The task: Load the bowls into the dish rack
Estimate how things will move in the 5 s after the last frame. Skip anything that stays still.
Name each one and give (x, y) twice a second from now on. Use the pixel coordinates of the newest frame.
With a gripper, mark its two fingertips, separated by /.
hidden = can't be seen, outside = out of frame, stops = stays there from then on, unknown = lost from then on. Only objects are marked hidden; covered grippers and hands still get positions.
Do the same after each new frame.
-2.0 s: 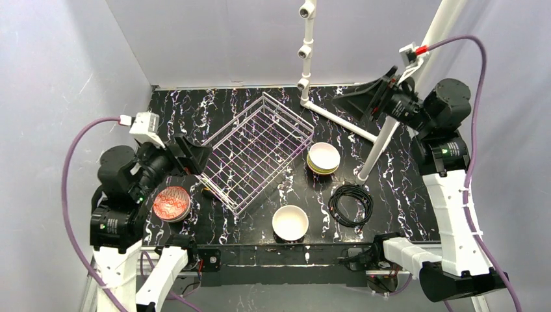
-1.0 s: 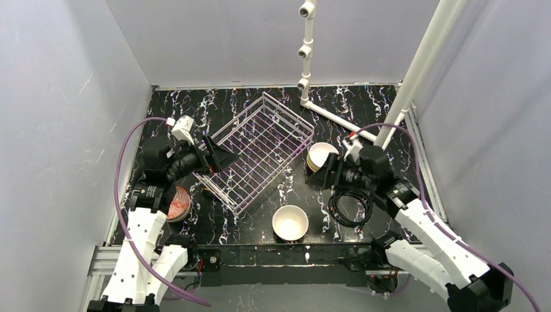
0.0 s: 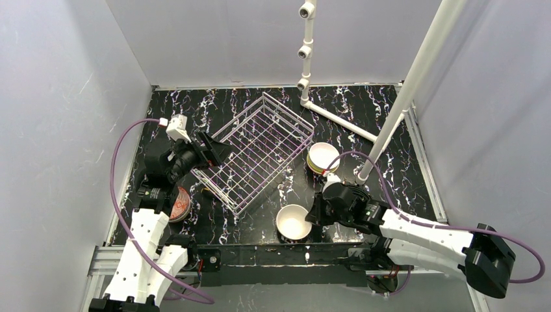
tan bowl with cream interior: (294, 221) (296, 209) (277, 181) (260, 164) (250, 157) (248, 144) (245, 132) (260, 116) (266, 116) (264, 119) (262, 120)
robot's left gripper: (217, 150)/(233, 146) (225, 149)/(239, 149) (237, 156)/(247, 158) (240, 158)/(252, 155) (236, 160)/(249, 155) (226, 156)/(242, 151) (205, 164)/(226, 154) (202, 181)/(223, 168) (208, 184)/(222, 175) (211, 188)/(224, 180) (212, 188)/(225, 180)
robot's right gripper: (306, 218)/(308, 218) (311, 208)/(311, 208) (289, 172)/(289, 172) (270, 155)/(270, 155) (263, 153)/(264, 153) (262, 147)/(262, 147) (254, 120)/(255, 120) (266, 109)/(266, 109) (267, 108)/(268, 108) (263, 112)/(264, 111) (256, 120)/(258, 117)

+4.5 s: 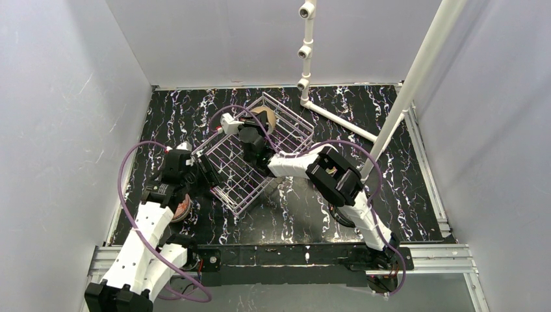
tan bowl with cream interior: (263, 119) (262, 120) (261, 121) (262, 119) (263, 116) (258, 122) (255, 127) (255, 130) (255, 131) hidden hidden
robot's right gripper: (263, 112)/(263, 111) (256, 120)/(258, 117) (258, 116)/(259, 114) (267, 107)/(268, 106) (261, 110)/(261, 109) (250, 130)/(252, 121) (250, 139)/(257, 121) (244, 138)/(255, 118) (244, 126)/(263, 118) (242, 133)/(260, 129) (251, 131)/(267, 128)

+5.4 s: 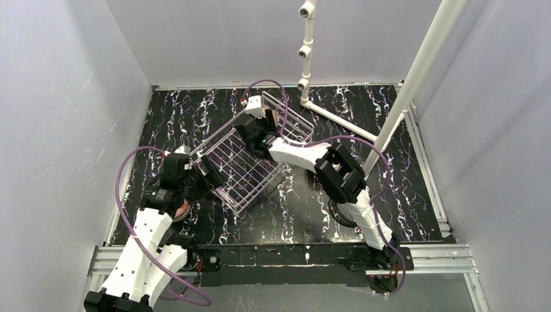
white bowl: hidden (324, 157) (324, 157) (324, 157) (324, 157) (324, 157) (324, 157) (324, 157) (322, 155) (312, 134) (282, 137)
robot's left gripper: (209, 192)/(227, 179) (206, 191)/(224, 178) (190, 201)/(211, 188) (186, 206)/(207, 192) (190, 205)/(210, 191) (195, 197)/(215, 184) (197, 188)/(218, 174) (199, 178)/(221, 167) (199, 175)/(222, 166) (193, 176)/(215, 166) (192, 182)/(212, 168)
robot's right gripper: (257, 124)/(273, 122) (256, 123)/(273, 120) (275, 118)/(296, 114) (311, 150)/(328, 146) (310, 156)/(319, 154) (307, 160)/(318, 156) (306, 157)/(314, 155) (306, 166)/(309, 165) (308, 161)/(308, 161) (305, 137)/(305, 137) (244, 137)/(244, 137)

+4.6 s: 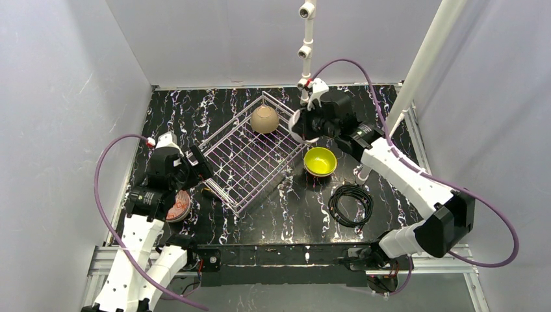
white bowl: (303, 126) (274, 141) (244, 156) (224, 166) (226, 164) (231, 162) (236, 161) (241, 160) (245, 159) (257, 155) (268, 151)
robot's left gripper: (190, 178)/(212, 166) (192, 183)/(212, 169) (198, 184)/(218, 170) (198, 184)/(218, 172) (198, 185)/(218, 172) (198, 185)/(218, 172) (198, 186)/(218, 173) (202, 167)/(222, 156) (222, 158)/(236, 150) (240, 158)/(249, 151) (260, 151)/(267, 144)
robot's right gripper: (293, 129)/(293, 129) (235, 146)/(235, 146) (222, 149)/(222, 149) (222, 157)/(222, 157) (228, 153)/(228, 153) (232, 148)/(236, 152) (239, 145)/(248, 150) (253, 137)/(262, 139) (259, 138)/(268, 136) (269, 142)/(278, 139) (272, 146)/(281, 143)

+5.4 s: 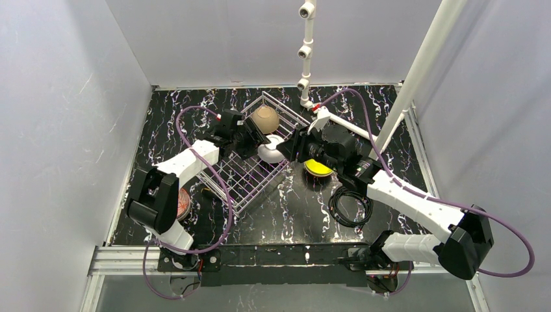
white bowl: (271, 149) (277, 143) (284, 135) stops
yellow-green bowl: (319, 162) (319, 162) (319, 162) (319, 162) hidden hidden (319, 162) (318, 165) (318, 160) (295, 155) (253, 155)
robot's left gripper: (260, 151)/(270, 142) (269, 150)/(275, 143) (276, 138)/(282, 133) (267, 139)/(276, 132) (236, 138)/(254, 129) (207, 167)/(230, 159) (208, 173)/(232, 166) (208, 173)/(232, 166) (206, 174)/(230, 167) (203, 177)/(226, 168) (195, 175)/(219, 166)
robot's right gripper: (277, 146)/(287, 143) (278, 146)/(288, 143) (284, 148)/(295, 146) (299, 153)/(313, 151) (302, 170)/(315, 166) (301, 168)/(312, 165) (307, 169)/(309, 168) (305, 165)/(306, 165) (307, 155)/(308, 155) (295, 147)/(296, 146) (252, 145)/(252, 145)

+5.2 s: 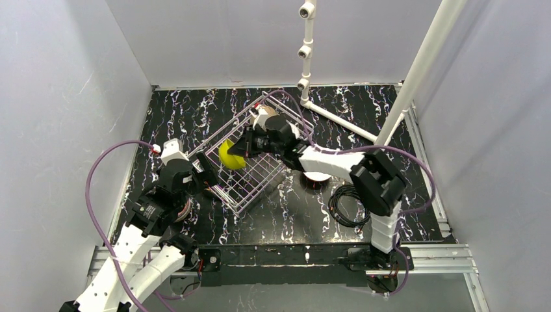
yellow-green bowl: (232, 155) (223, 161) (226, 159) (232, 157) (238, 158) (245, 158) (248, 159) (247, 159) (243, 157) (241, 150) (242, 139)
robot's right gripper: (229, 150)/(229, 150) (221, 153)/(221, 153) (228, 147)/(229, 147) (232, 144)/(234, 146) (236, 141)/(241, 144) (249, 142)/(258, 146) (251, 135)/(261, 136) (238, 166)/(259, 155) (239, 173)/(256, 164) (236, 160)/(256, 153) (241, 145)/(261, 143)

